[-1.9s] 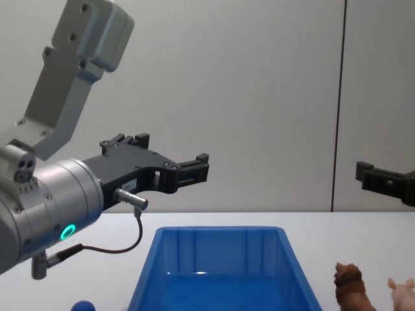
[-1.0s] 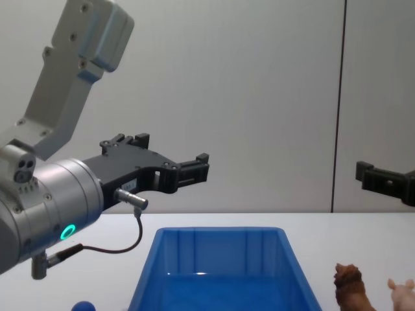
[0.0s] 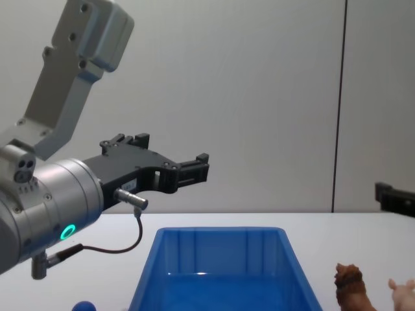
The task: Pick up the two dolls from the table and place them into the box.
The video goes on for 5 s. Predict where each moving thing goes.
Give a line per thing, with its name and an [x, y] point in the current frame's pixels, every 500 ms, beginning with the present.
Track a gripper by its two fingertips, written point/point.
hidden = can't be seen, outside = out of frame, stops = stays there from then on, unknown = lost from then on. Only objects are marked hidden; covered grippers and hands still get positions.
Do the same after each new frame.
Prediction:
pink toy pig: [407, 301] [407, 301] [407, 301] [407, 301] [406, 298] [404, 248] [348, 252] [278, 271] [224, 288] [206, 295] [206, 295]
robot's right gripper: [378, 193]/outside [402, 241]/outside [397, 292]/outside outside outside [410, 275]/outside [355, 214]/[377, 207] [278, 213]/[298, 205] [244, 225]/[284, 209] [269, 228]/[320, 208] [316, 242]/[372, 222]

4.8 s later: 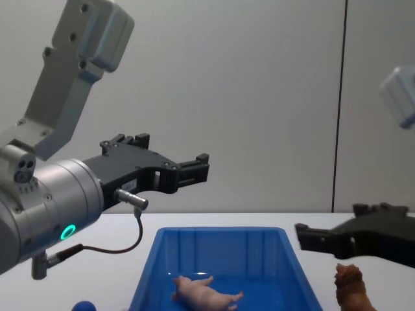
pink toy pig: [206, 295] [206, 295] [206, 295] [206, 295] [206, 295] [206, 295] [206, 295] [197, 296] [182, 297] stops
brown toy lion: [353, 296] [353, 296] [353, 296] [351, 297] [348, 264] [347, 208] [307, 182] [255, 287] [229, 305] stops
robot's left gripper: [146, 141]/[201, 161] [146, 141]/[201, 161] [146, 141]/[201, 161] [146, 141]/[201, 161] [146, 141]/[201, 161] [146, 141]/[201, 161] [146, 141]/[201, 161] [146, 141]/[201, 161] [146, 141]/[201, 161] [146, 141]/[201, 161] [128, 148]/[183, 167]
robot's right gripper: [299, 233]/[353, 214] [331, 262]/[389, 243] [334, 303]/[389, 284] outside [353, 310]/[370, 305] [347, 238]/[364, 232] [305, 209]/[320, 203] [259, 225]/[290, 213] [270, 225]/[321, 206] [315, 219]/[369, 203] [331, 217]/[388, 201]

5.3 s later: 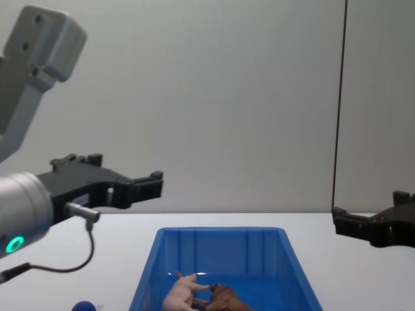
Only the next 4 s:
blue rounded toy: [84, 310] [84, 310] [84, 310] [84, 310] [84, 310] [82, 310] [88, 298] [114, 247] [156, 192]
robot's left gripper: [100, 161]/[156, 178] [67, 188]/[123, 205] [60, 227]/[114, 244] [55, 264]/[107, 282] [60, 288]/[101, 303] [73, 304]/outside [81, 293]/[94, 298] [107, 225]/[116, 229] [166, 165]/[178, 170]

